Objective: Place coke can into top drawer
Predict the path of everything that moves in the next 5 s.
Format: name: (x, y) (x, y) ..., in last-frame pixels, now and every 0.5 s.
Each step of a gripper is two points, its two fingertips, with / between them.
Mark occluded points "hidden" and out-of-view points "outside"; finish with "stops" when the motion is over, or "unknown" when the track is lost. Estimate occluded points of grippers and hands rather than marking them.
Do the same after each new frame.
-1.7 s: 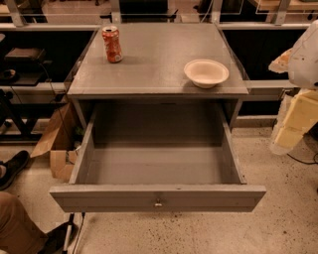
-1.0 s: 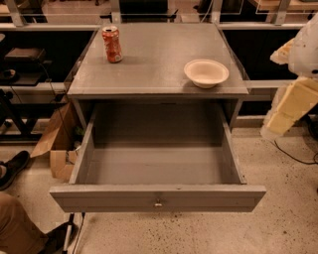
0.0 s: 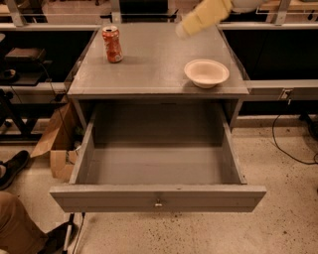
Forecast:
robot gripper with yellow fingers: (179, 33)/(209, 0) (174, 25)/(200, 0) (159, 23)/(184, 0) (138, 21)/(160, 0) (116, 15)/(139, 0) (99, 12)/(124, 0) (87, 11)/(116, 0) (81, 13)/(112, 0) (82, 19)/(116, 3) (83, 26)/(121, 9) (86, 32)/(125, 19)

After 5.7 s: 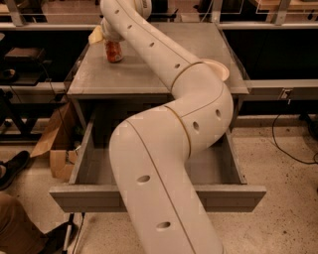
red coke can: (113, 45) (115, 44) (116, 43) (118, 38) (123, 28) (126, 19) (124, 23) (123, 23) (121, 29) (114, 43) (100, 69)
robot gripper with yellow fingers: (90, 41)/(132, 31) (103, 44)/(126, 40) (107, 44)/(125, 42) (109, 39)/(127, 37) (114, 28)/(134, 26) (118, 19)/(139, 18) (115, 23)/(138, 21) (114, 24)/(137, 21) (114, 30)/(132, 25) (109, 45)/(124, 36) (95, 73)/(110, 62)

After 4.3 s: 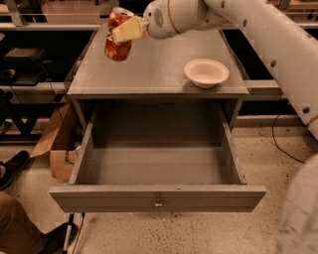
red coke can: (119, 34) (105, 61) (90, 87) (93, 94) (96, 102) (102, 118) (102, 124) (99, 122) (100, 123) (102, 123) (104, 122)
robot gripper with yellow fingers: (113, 36)/(128, 28) (100, 63)/(114, 54) (86, 91)/(100, 79) (89, 98)/(102, 87) (92, 105)/(104, 94) (96, 120)/(108, 111) (94, 124)/(108, 117) (91, 122)/(106, 115) (92, 123)/(107, 116) (94, 123)/(109, 117) (97, 122)/(112, 117)

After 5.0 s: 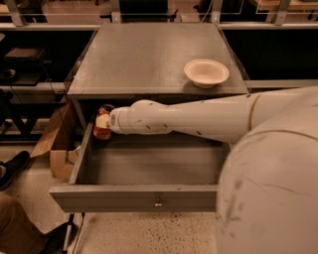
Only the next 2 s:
red coke can: (104, 122) (109, 121) (113, 120) (117, 120) (120, 121)
robot gripper with yellow fingers: (97, 122)/(112, 117) (101, 121)/(117, 116) (106, 120)/(121, 116) (109, 119)/(126, 116) (111, 119)/(128, 117)

